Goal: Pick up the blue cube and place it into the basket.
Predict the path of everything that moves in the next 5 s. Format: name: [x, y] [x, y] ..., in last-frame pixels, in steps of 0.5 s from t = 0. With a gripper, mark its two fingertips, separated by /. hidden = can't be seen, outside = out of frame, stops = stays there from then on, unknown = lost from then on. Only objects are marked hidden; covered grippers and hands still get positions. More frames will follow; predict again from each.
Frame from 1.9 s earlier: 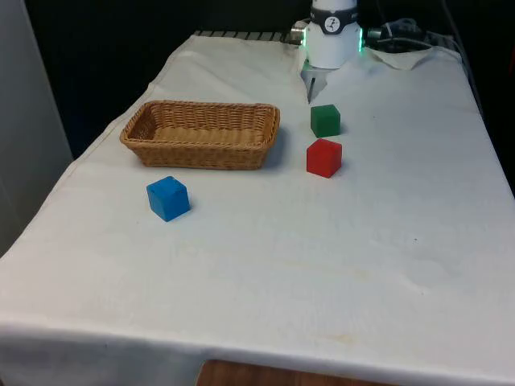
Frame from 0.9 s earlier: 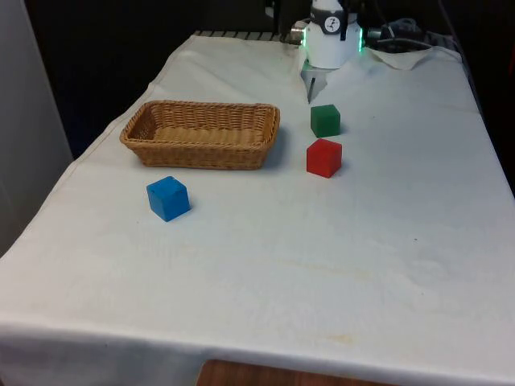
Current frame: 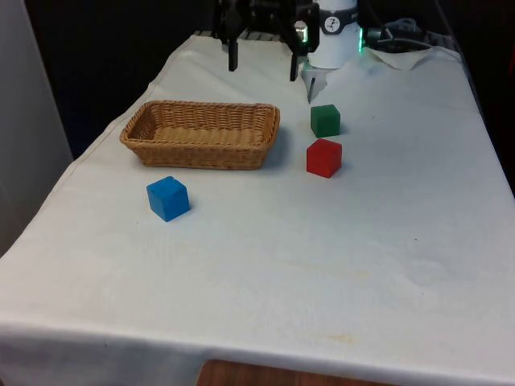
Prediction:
black two-finger gripper: [233, 71]/[293, 80] [199, 81]/[257, 93] [173, 92]/[229, 107] [150, 107]/[202, 125] [134, 125]/[183, 142] [134, 144]/[181, 161] [142, 158]/[188, 173] [146, 166]/[192, 182] [150, 173]/[193, 190] [150, 178]/[190, 197] [151, 184]/[188, 204]

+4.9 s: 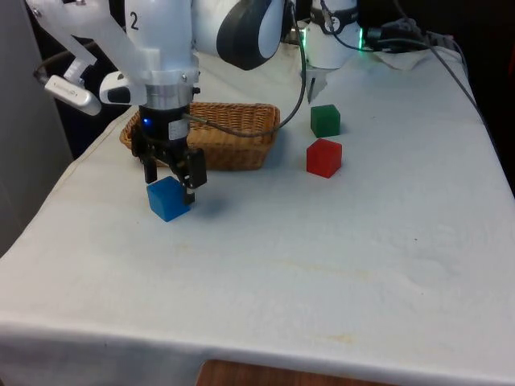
blue cube: [168, 199] [168, 199] [168, 199] [167, 199] [164, 191] [161, 182] [159, 169] [159, 149] [161, 131] [164, 112] [166, 93]
black two-finger gripper: [151, 183]/[188, 203] [152, 187]/[186, 208] [153, 188]/[182, 209] [156, 191]/[176, 209] [154, 184]/[172, 202] [150, 174]/[170, 193] [148, 161]/[169, 179] [147, 141]/[170, 159] [149, 124]/[172, 140] [152, 105]/[175, 121] [155, 87]/[178, 101]

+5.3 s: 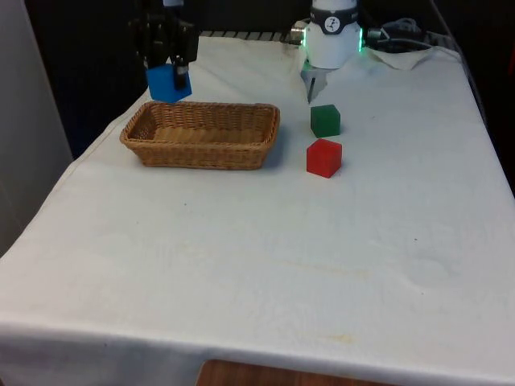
blue cube: [168, 83] [183, 76] [196, 80] [196, 90] [196, 100] [196, 108] [196, 115] [197, 121] [198, 125] stops
black two-finger gripper: [157, 76]/[180, 89] [170, 71]/[196, 80] [183, 76]/[208, 86] [182, 87]/[208, 96] [182, 97]/[208, 105] [182, 106]/[209, 113] [182, 114]/[210, 120] [183, 121]/[211, 126] [182, 124]/[214, 127] [174, 120]/[221, 123] [174, 116]/[221, 119]

